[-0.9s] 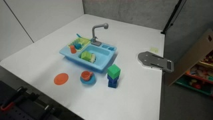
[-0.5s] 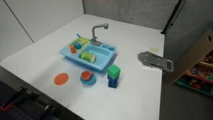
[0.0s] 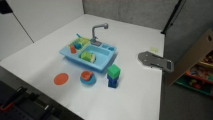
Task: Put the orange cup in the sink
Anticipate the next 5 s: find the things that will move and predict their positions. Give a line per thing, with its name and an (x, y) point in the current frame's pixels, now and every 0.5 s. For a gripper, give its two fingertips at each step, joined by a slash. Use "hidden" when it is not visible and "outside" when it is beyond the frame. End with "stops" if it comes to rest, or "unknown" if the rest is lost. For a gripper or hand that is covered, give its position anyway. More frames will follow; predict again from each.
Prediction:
orange plastic tumbler: (73, 49) (73, 49) (73, 49) (73, 49) (73, 49) (73, 49) (73, 49) (73, 49) (73, 49) (74, 49) (80, 45)
gripper: (6, 15)/outside (38, 13)/(26, 11) (58, 21)/(46, 18) (66, 33)/(57, 29) (69, 37)/(60, 33) (71, 42)/(62, 37) (74, 49)/(66, 44) (74, 47)/(66, 43) (76, 49)/(68, 45) (75, 50)/(72, 48) (80, 44)/(77, 42)

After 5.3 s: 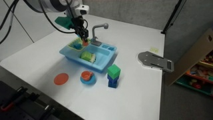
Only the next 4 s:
orange plastic tumbler: (85, 42) (95, 46) (102, 53) (103, 57) (103, 59) stops
gripper: (86, 42)/(83, 40) (96, 46)/(93, 44) (103, 53)/(100, 51) (104, 58)/(102, 56) (106, 57)/(101, 52) (105, 48)/(98, 43) (95, 39)/(87, 35) (76, 19)/(64, 17) outside

